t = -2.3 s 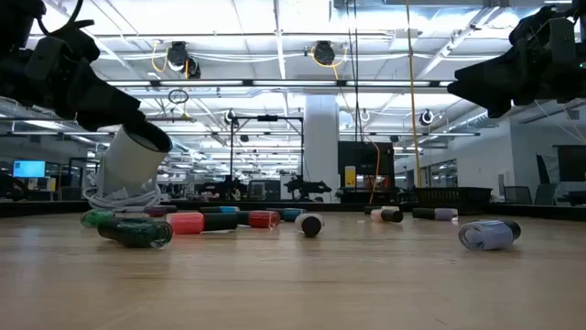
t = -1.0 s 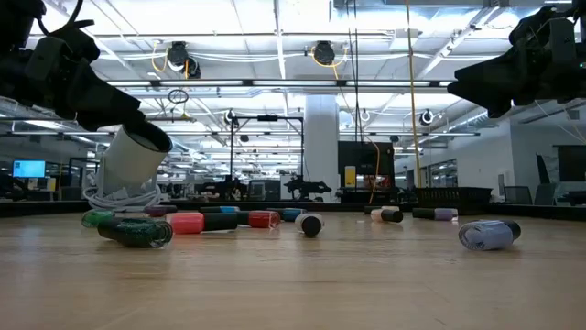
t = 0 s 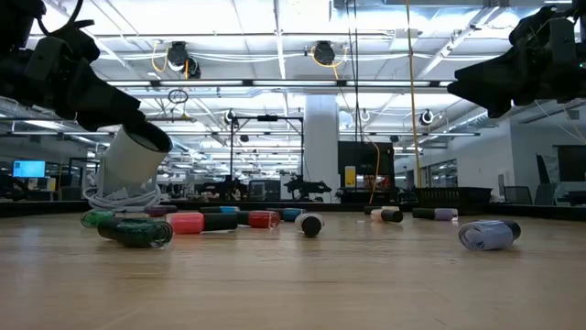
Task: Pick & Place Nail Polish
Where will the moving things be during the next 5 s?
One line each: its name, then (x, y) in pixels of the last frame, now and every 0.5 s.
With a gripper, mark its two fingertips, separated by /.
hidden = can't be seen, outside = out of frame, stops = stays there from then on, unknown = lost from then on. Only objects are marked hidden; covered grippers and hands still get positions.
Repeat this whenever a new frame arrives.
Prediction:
dark purple nail polish bottle: (160, 211) (160, 211) (160, 211) (160, 211) (160, 211) (160, 211) (160, 211) (160, 211) (152, 211) (145, 212) (140, 212)
robot's left gripper: (147, 118)/(142, 107) (147, 118)/(142, 107) (147, 118)/(142, 107) (150, 110)/(145, 118) (152, 100)/(147, 90) (153, 126)/(161, 117) (176, 170)/(193, 170) (166, 199)/(183, 199) (158, 206)/(174, 207) (150, 218)/(166, 221) (132, 213)/(148, 217)

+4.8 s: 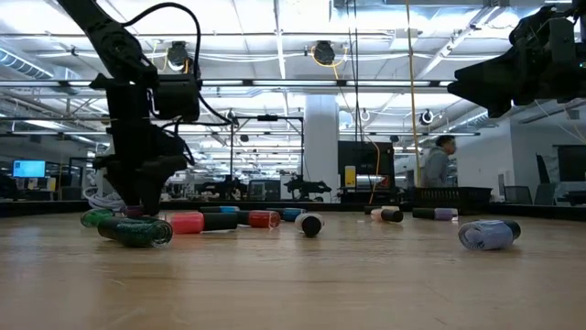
dark purple nail polish bottle: (140, 212) (139, 212) (141, 212) (176, 189) (264, 77) (295, 63) (329, 58) (351, 52) (355, 50) (356, 58) (356, 57)
robot's left gripper: (130, 213)/(146, 217) (133, 213)/(148, 217) (146, 214)/(149, 215) (198, 188)/(200, 188) (276, 70)/(275, 68) (306, 53)/(306, 51) (334, 58)/(334, 56) (355, 38)/(354, 35) (358, 37)/(357, 34) (360, 49)/(360, 46) (361, 48)/(361, 45)
robot's right gripper: (456, 93)/(451, 103) (456, 93)/(451, 103) (456, 93)/(451, 103) (456, 93)/(451, 103) (456, 89)/(450, 99) (455, 86)/(450, 97) (450, 80)/(448, 92) (444, 97)/(443, 111) (423, 81)/(421, 100) (366, 75)/(369, 89) (337, 63)/(340, 78)

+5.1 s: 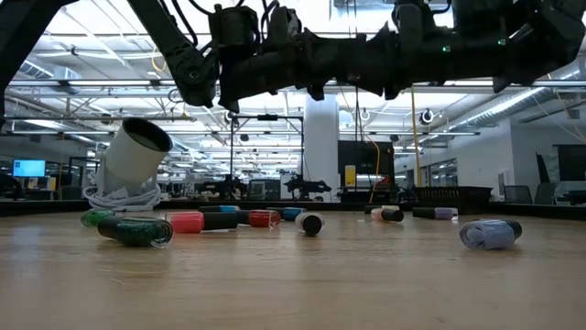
dark purple nail polish bottle: (356, 57) (356, 57) (357, 57) (368, 68) (409, 113) hidden hidden hidden hidden hidden hidden
robot's left gripper: (361, 47)/(361, 45) (361, 48)/(360, 45) (362, 48)/(361, 38) (356, 53)/(357, 36) (320, 109)/(331, 103) (309, 128)/(320, 126) (308, 128)/(319, 126) (294, 144)/(305, 145) (196, 184)/(204, 188) (93, 187)/(128, 192) (76, 220)/(119, 224)
robot's right gripper: (337, 63)/(340, 77) (339, 70)/(340, 76) (339, 73)/(340, 78) (353, 89)/(355, 93) (406, 131)/(411, 131) (444, 174)/(450, 174) (444, 179)/(457, 179) (414, 127)/(423, 132) (408, 53)/(400, 68) (405, 30)/(397, 43) (405, 27)/(397, 41)

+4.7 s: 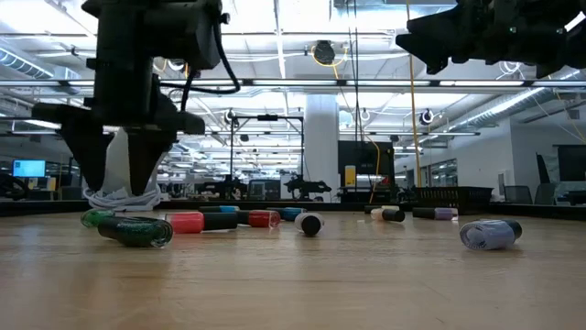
bright green nail polish bottle: (98, 218) (97, 218) (95, 218) (93, 217) (98, 217) (98, 218) (98, 218) (116, 202) (203, 128) (291, 53) (320, 50)
robot's left gripper: (86, 189)/(125, 195) (74, 230)/(118, 233) (88, 230)/(118, 232) (110, 231)/(116, 231) (108, 231)/(120, 233) (84, 233)/(116, 235) (87, 233)/(109, 235) (116, 231)/(123, 232) (250, 140)/(253, 139) (315, 25)/(316, 23) (328, 47)/(328, 45)
robot's right gripper: (405, 27)/(397, 41) (405, 28)/(397, 41) (405, 28)/(397, 42) (405, 27)/(397, 42) (405, 27)/(397, 42) (405, 27)/(397, 42) (405, 29)/(397, 43) (405, 28)/(397, 43) (404, 43)/(396, 56) (371, 74)/(369, 86) (324, 60)/(324, 80)

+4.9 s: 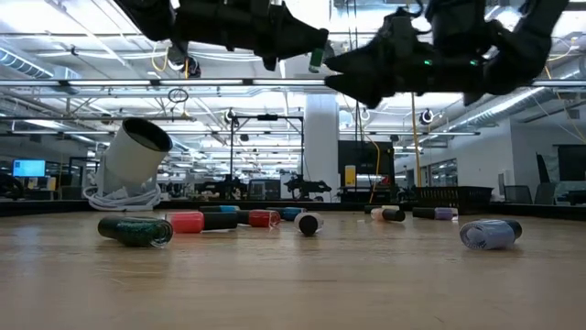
bright green nail polish bottle: (319, 50) (323, 50) (324, 46) (347, 71) (370, 96) (396, 124) (437, 163) hidden hidden hidden hidden
robot's left gripper: (326, 44)/(327, 41) (330, 39)/(331, 36) (331, 36)/(331, 33) (329, 47)/(332, 37) (298, 52)/(312, 41) (252, 117)/(270, 116) (249, 122)/(268, 120) (249, 123)/(268, 120) (231, 147)/(247, 146) (200, 206)/(214, 209) (198, 216)/(208, 224)
robot's right gripper: (331, 66)/(330, 83) (320, 57)/(320, 73) (321, 57)/(320, 64) (321, 58)/(320, 64) (332, 105)/(333, 109) (411, 136)/(416, 135) (448, 175)/(454, 175) (447, 177)/(459, 176) (412, 121)/(417, 128) (400, 65)/(396, 75) (402, 64)/(397, 74)

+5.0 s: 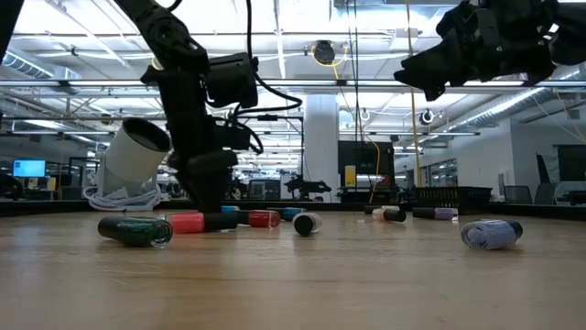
light blue nail polish bottle: (219, 212) (219, 212) (220, 211) (253, 169) (287, 126) (308, 100) (309, 99) (310, 98) (310, 98) (316, 110) (323, 125)
robot's left gripper: (198, 216)/(208, 224) (194, 221)/(201, 224) (197, 221)/(198, 222) (226, 184)/(225, 187) (293, 113)/(293, 116) (300, 102)/(300, 106) (300, 102)/(300, 105) (304, 100)/(304, 104) (305, 101)/(305, 104) (306, 101)/(307, 107) (304, 103)/(314, 109)
robot's right gripper: (402, 64)/(397, 74) (403, 59)/(397, 69) (403, 59)/(397, 69) (392, 80)/(390, 91) (365, 106)/(365, 117) (337, 93)/(338, 116) (312, 86)/(314, 109) (308, 90)/(310, 112) (309, 96)/(310, 107) (309, 100)/(310, 105) (317, 132)/(319, 136)

